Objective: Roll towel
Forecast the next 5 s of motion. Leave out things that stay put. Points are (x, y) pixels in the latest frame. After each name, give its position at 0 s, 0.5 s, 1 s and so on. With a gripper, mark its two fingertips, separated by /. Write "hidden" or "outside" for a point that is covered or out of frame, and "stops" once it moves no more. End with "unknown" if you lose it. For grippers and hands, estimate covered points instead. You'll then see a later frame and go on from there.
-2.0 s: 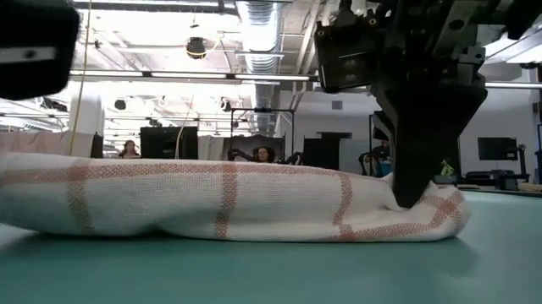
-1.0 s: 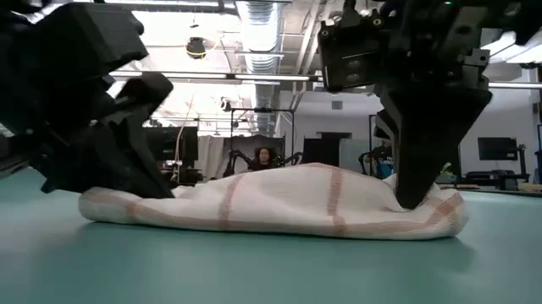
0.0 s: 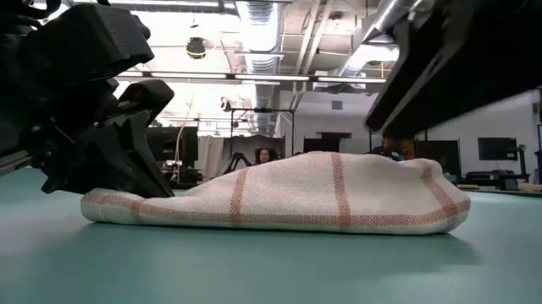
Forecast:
white towel with red stripes: (284, 197) (274, 206) (272, 207) (271, 204) (270, 206) (265, 209) (261, 208) (257, 205) (253, 205) (247, 207) (242, 209)
left gripper: (166, 202)/(175, 198) (159, 201)/(168, 197) (149, 201)/(158, 198) (147, 201)/(157, 198) (147, 201)/(157, 198) (147, 201)/(157, 198) (147, 201)/(156, 198) (147, 201)/(156, 198) (145, 191)/(154, 187) (142, 174)/(150, 168) (139, 157)/(147, 150)
right gripper: (384, 136)/(368, 126) (388, 209)/(381, 191) (399, 180)/(393, 165) (393, 147)/(378, 133) (421, 201)/(395, 178) (427, 219)/(403, 197) (423, 224)/(399, 199) (419, 227)/(392, 199) (419, 228)/(396, 202) (423, 227)/(407, 207) (427, 227)/(418, 213)

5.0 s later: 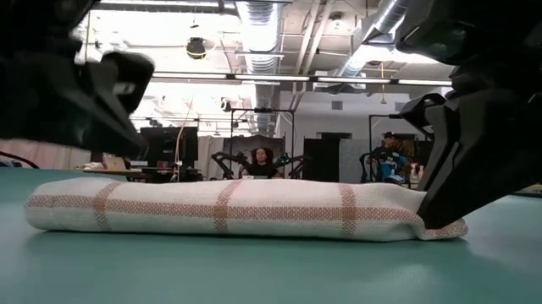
white towel with red stripes: (242, 209) (271, 210) (244, 196) (212, 194) (219, 190) (227, 185) (231, 186) (239, 190) (236, 193) (230, 196) (226, 198)
left gripper: (139, 157)/(147, 150) (151, 199)/(161, 194) (124, 203)/(139, 198) (102, 201)/(120, 196) (101, 156)/(115, 150) (100, 112)/(109, 104) (127, 146)/(138, 138) (128, 186)/(142, 181) (127, 195)/(140, 190) (125, 197)/(138, 192) (124, 198)/(135, 193)
right gripper: (427, 227)/(418, 213) (486, 214)/(471, 199) (449, 173)/(440, 167) (404, 175)/(400, 167) (404, 155)/(399, 150) (404, 135)/(399, 132) (400, 145)/(395, 141) (391, 175)/(387, 168) (382, 176)/(377, 169) (373, 170)/(366, 164) (367, 168)/(360, 162)

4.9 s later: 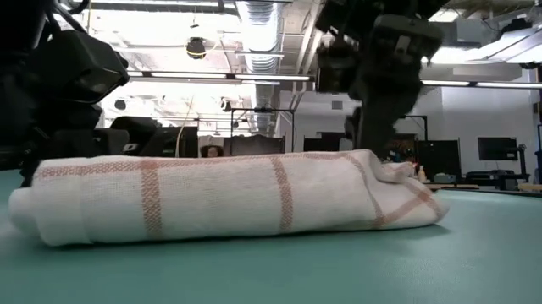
white towel with red stripes: (225, 198) (229, 198) (233, 198) (237, 198) (250, 198) (263, 198) (268, 198) (290, 198) (256, 183) (261, 180) (266, 177)
left gripper: (124, 198)/(135, 193) (123, 198)/(135, 193) (123, 198)/(134, 193) (122, 198)/(134, 193) (163, 168)/(172, 162) (203, 138)/(211, 131) (243, 156)/(252, 149) (202, 203)/(213, 196) (144, 198)/(158, 193) (124, 192)/(137, 187) (103, 186)/(117, 181)
right gripper: (366, 165)/(357, 160) (374, 180)/(370, 169) (382, 196)/(382, 179) (390, 211)/(394, 188) (413, 213)/(409, 189) (436, 215)/(424, 190) (445, 215)/(430, 191) (504, 205)/(478, 185) (450, 198)/(433, 183) (439, 198)/(423, 184) (429, 198)/(412, 185)

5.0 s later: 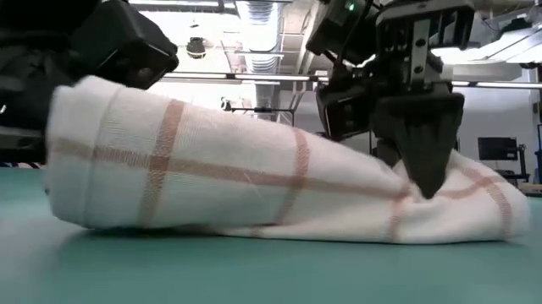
white towel with red stripes: (266, 177) (266, 181) (266, 185) (268, 194) (269, 203) (269, 179) (274, 203) (277, 196) (269, 197) (243, 195) (240, 196)
left gripper: (103, 186)/(117, 181) (176, 75)/(195, 71) (113, 115)/(125, 104) (119, 152)/(131, 144) (125, 189)/(137, 184) (120, 188)/(131, 183) (120, 188)/(131, 183) (119, 188)/(130, 183) (116, 188)/(127, 183) (114, 188)/(125, 183) (111, 188)/(122, 183)
right gripper: (429, 198)/(412, 185) (426, 208)/(405, 193) (426, 208)/(405, 193) (416, 206)/(398, 192) (406, 203)/(392, 191) (379, 117)/(373, 102) (405, 205)/(394, 192) (384, 164)/(373, 158) (363, 182)/(355, 176) (349, 179)/(343, 173) (355, 133)/(346, 130)

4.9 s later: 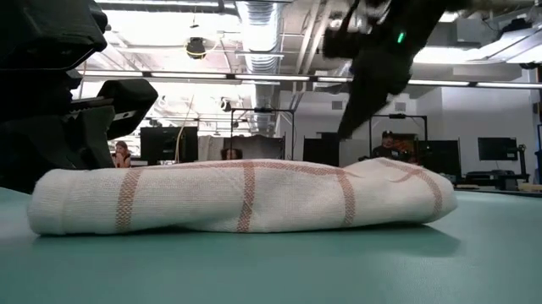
white towel with red stripes: (240, 196) (240, 196) (235, 200) (234, 200) (222, 197) (223, 197) (224, 197) (240, 185) (220, 178) (222, 177) (225, 176)
left gripper: (111, 188)/(122, 183) (110, 188)/(121, 183) (110, 188)/(121, 183) (104, 190)/(116, 185) (179, 137)/(188, 129) (216, 146)/(226, 137) (173, 198)/(186, 192) (149, 199)/(164, 193) (137, 196)/(152, 190) stops
right gripper: (344, 139)/(339, 134) (398, 108)/(373, 111) (387, 225)/(357, 201) (386, 215)/(381, 197) (405, 206)/(397, 190) (427, 203)/(416, 187) (433, 198)/(421, 184) (450, 149)/(432, 143) (400, 157)/(388, 151) (378, 166)/(368, 159) (378, 203)/(366, 191)

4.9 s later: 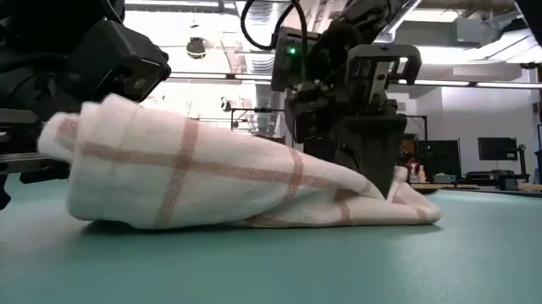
white towel with red stripes: (227, 176) (216, 177) (211, 180) (218, 186) (230, 195) (234, 195) (235, 193) (233, 194) (223, 192) (214, 192) (208, 196)
left gripper: (133, 195)/(148, 189) outside outside (130, 153)/(142, 144) (136, 181)/(149, 175) (130, 194)/(142, 188) (128, 194)/(139, 188) (123, 194)/(134, 188) (113, 194)/(125, 188) (106, 193)/(117, 187) (102, 193)/(114, 187)
right gripper: (379, 203)/(367, 191) (374, 204)/(361, 192) (371, 204)/(358, 193) (371, 204)/(358, 193) (371, 204)/(358, 193) (361, 177)/(350, 167) (374, 166)/(362, 156) (398, 176)/(376, 164) (405, 186)/(369, 168) (395, 203)/(355, 175) (371, 221)/(348, 189)

